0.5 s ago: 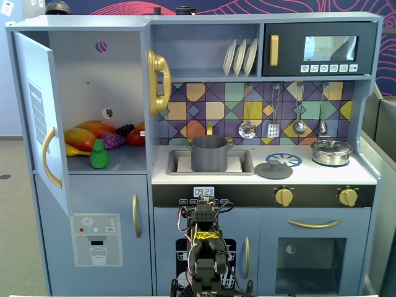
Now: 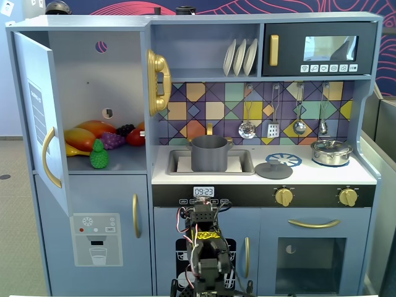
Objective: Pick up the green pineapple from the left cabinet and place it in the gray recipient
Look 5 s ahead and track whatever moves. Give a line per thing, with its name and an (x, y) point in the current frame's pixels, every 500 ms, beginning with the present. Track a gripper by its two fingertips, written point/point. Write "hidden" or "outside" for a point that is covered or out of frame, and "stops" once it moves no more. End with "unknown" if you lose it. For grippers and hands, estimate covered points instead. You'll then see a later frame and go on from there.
green toy pineapple: (99, 155) (99, 155) (99, 155) (99, 155) (98, 155) (114, 129) (176, 107) hidden hidden hidden hidden
black robot gripper: (200, 206)/(204, 206) (163, 192)/(176, 189) (126, 178)/(147, 171) (89, 163)/(119, 153) (84, 157)/(108, 150) (105, 127)/(124, 123) (165, 101)/(184, 103) (177, 113)/(199, 113) (189, 125)/(213, 123) (198, 156)/(206, 156) (201, 196)/(205, 196)

